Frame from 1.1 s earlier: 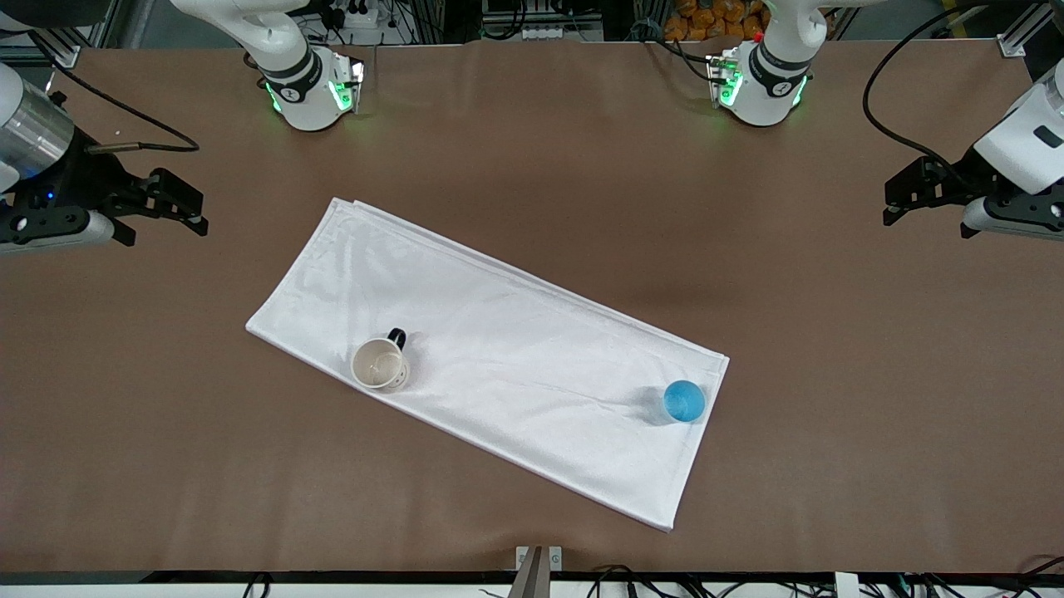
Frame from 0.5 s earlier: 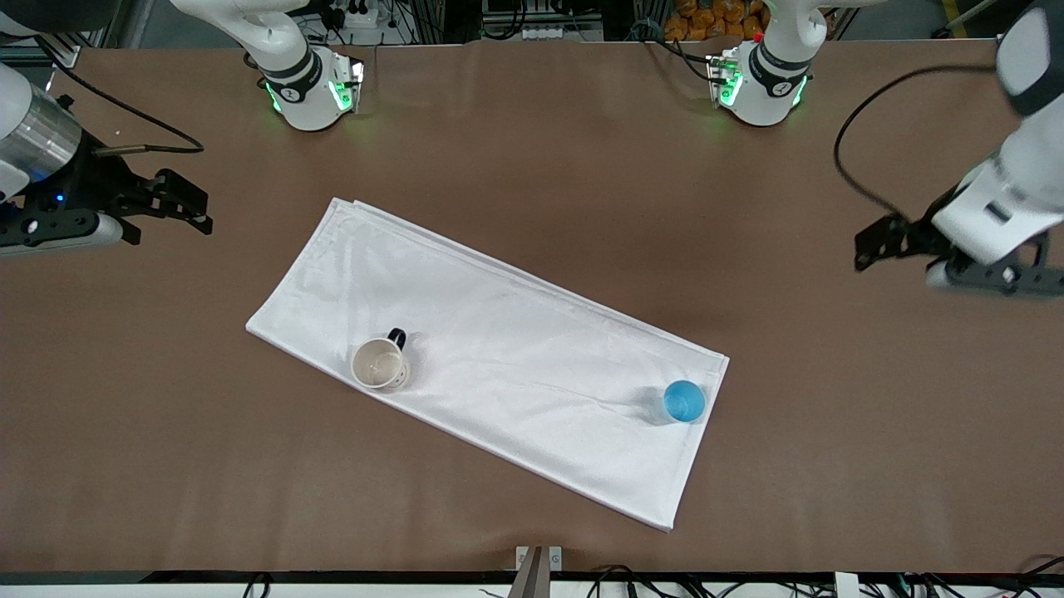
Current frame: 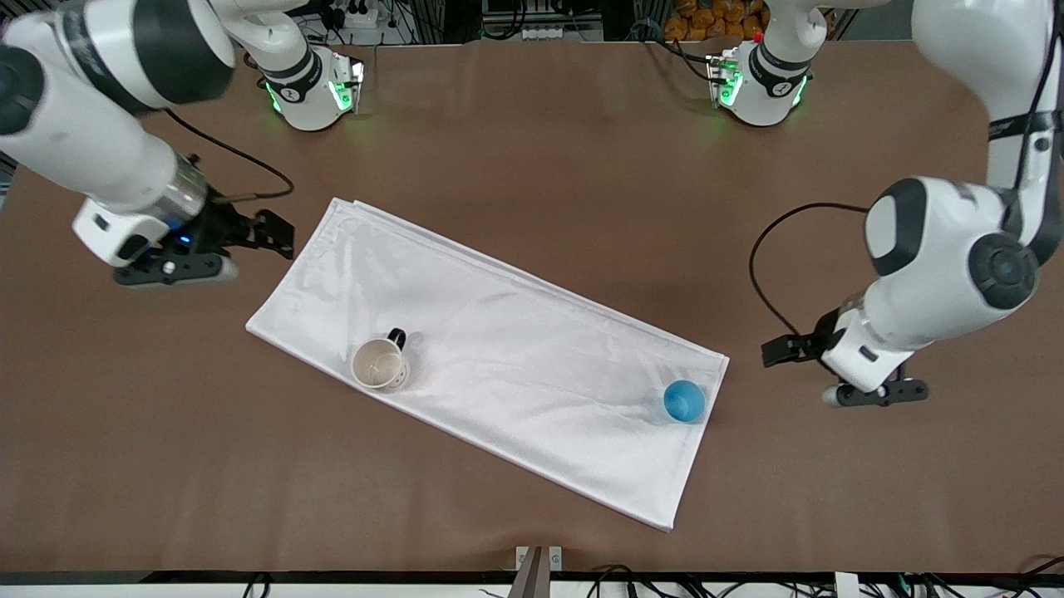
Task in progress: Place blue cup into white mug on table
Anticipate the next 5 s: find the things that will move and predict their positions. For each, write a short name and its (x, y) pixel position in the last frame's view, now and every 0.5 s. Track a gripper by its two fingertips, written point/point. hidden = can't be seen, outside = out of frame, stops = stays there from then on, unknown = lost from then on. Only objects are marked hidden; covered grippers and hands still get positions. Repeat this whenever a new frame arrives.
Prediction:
white mug: (381, 362) (381, 362) (381, 362) (381, 362) (420, 360) (510, 312) (585, 270) (604, 263) stops
blue cup: (683, 400) (683, 400) (690, 403) (697, 406) (712, 376) (726, 330) (735, 301) (733, 294) (716, 281) (668, 256) (623, 245)
robot's left gripper: (766, 363)/(817, 359) (694, 392)/(739, 383) (689, 408)/(731, 398) (701, 407)/(714, 404) (725, 378)/(727, 378) (740, 327)/(743, 327) (756, 295)/(758, 295) (755, 295)/(757, 294) (735, 286)/(738, 286) (684, 254)/(687, 254) (632, 244)/(634, 243)
robot's right gripper: (231, 260)/(289, 254) (324, 313)/(372, 312) (354, 329)/(399, 330) (374, 336)/(398, 336) (396, 337)/(406, 337) (510, 278)/(520, 279) (598, 234)/(608, 235) (604, 236)/(615, 237) (600, 222)/(643, 225) (558, 165)/(614, 168) (435, 150)/(500, 148)

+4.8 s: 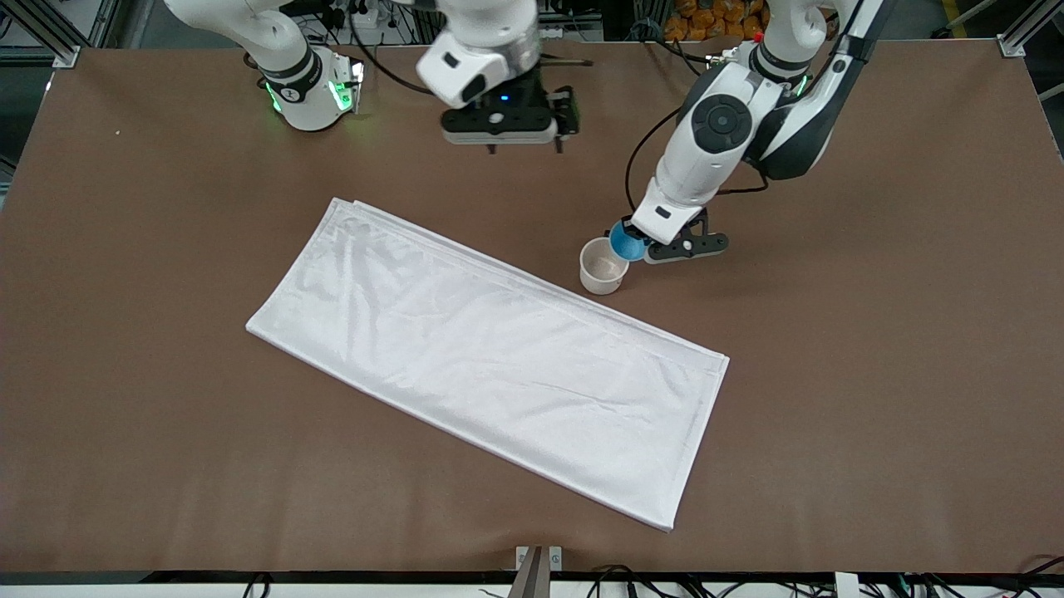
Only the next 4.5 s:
blue cup: (627, 243) (618, 249) (609, 256) (602, 261) stops
robot's left gripper: (646, 241)/(648, 241) (625, 258)/(628, 257) (615, 276)/(653, 269) (687, 305)/(736, 293) (788, 292)/(844, 289) (816, 244)/(873, 244) (900, 245)/(972, 245) (897, 202)/(969, 214) (890, 214)/(959, 223) (897, 221)/(967, 227)
robot's right gripper: (495, 150)/(556, 149) (336, 165)/(406, 160) (196, 221)/(264, 216) (147, 236)/(215, 231) (123, 233)/(191, 228) (118, 224)/(187, 219) stops

